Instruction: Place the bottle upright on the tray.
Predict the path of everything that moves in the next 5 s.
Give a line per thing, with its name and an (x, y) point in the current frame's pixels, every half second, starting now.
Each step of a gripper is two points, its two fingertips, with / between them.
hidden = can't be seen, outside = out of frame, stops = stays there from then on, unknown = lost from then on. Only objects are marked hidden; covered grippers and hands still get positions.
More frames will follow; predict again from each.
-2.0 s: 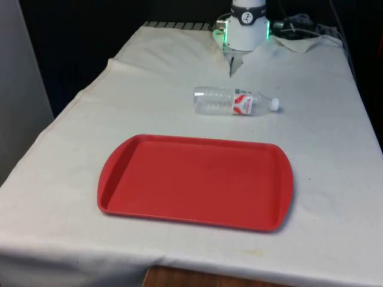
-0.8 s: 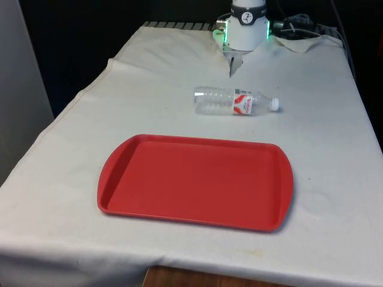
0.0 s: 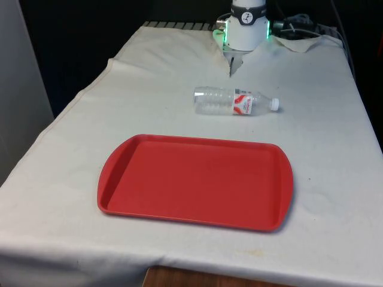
black two-finger gripper: outside outside (231, 17)/(273, 17) (235, 30)/(276, 30) (239, 40)/(279, 40) (240, 51)/(279, 51) (240, 61)/(278, 60) (237, 71)/(275, 70) (227, 77)/(264, 77) (222, 78)/(259, 78) (219, 78)/(256, 77)

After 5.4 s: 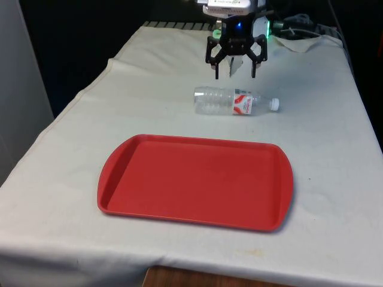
black two-finger gripper: (217, 78)/(253, 77) (217, 79)/(253, 76) (218, 80)/(253, 76) (218, 81)/(252, 75) (219, 83)/(252, 76) (220, 84)/(251, 77) (221, 86)/(250, 77) (223, 87)/(251, 77) (224, 88)/(250, 76) stops

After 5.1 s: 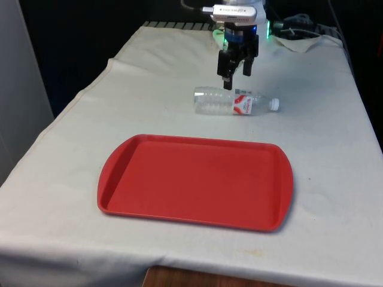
black two-finger gripper: (227, 88)/(247, 75) (229, 89)/(245, 74) (231, 90)/(243, 74) (233, 90)/(242, 74) (234, 90)/(240, 74) (236, 90)/(239, 74) (237, 90)/(237, 74) (238, 90)/(236, 74) (239, 90)/(236, 74) (240, 91)/(238, 74) (243, 92)/(240, 75)

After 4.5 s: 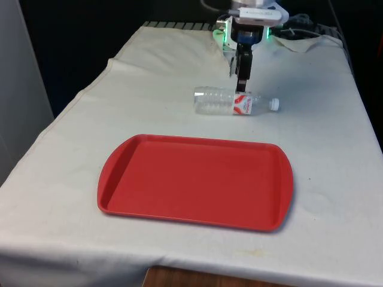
black two-finger gripper: (240, 91)/(238, 74) (243, 92)/(240, 75) (246, 94)/(243, 77) (248, 95)/(245, 78) (250, 96)/(247, 79) (247, 98)/(246, 80) (245, 99)/(245, 82) (242, 99)/(243, 83) (241, 100)/(242, 84) (242, 99)/(243, 82) (244, 100)/(246, 83)

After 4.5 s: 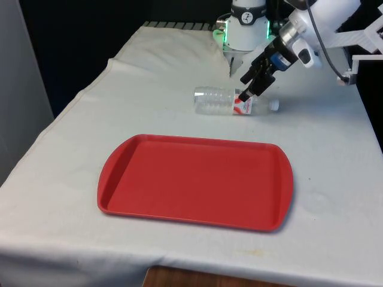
black two-finger gripper: (242, 99)/(243, 82) (244, 100)/(246, 83) (247, 101)/(248, 84) (248, 101)/(249, 85) (248, 102)/(249, 86) (247, 103)/(249, 87) (247, 104)/(248, 87) (247, 106)/(248, 88) (247, 106)/(248, 88) (247, 106)/(248, 88) (244, 105)/(246, 91)

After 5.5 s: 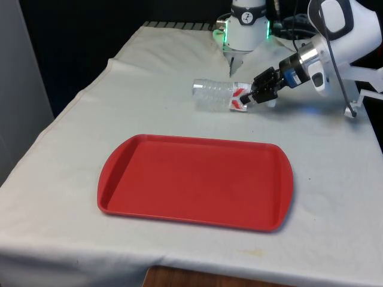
clear plastic bottle with red label: (231, 96) (231, 93) (230, 86) (230, 80) (230, 73) (229, 69) (228, 66) (227, 66) (227, 68) (228, 69) (229, 71)
black two-finger gripper: (242, 100)/(244, 93) (242, 98)/(244, 90) (242, 91)/(244, 83) (242, 85)/(244, 77) (242, 78)/(244, 71) (242, 74)/(243, 66) stops

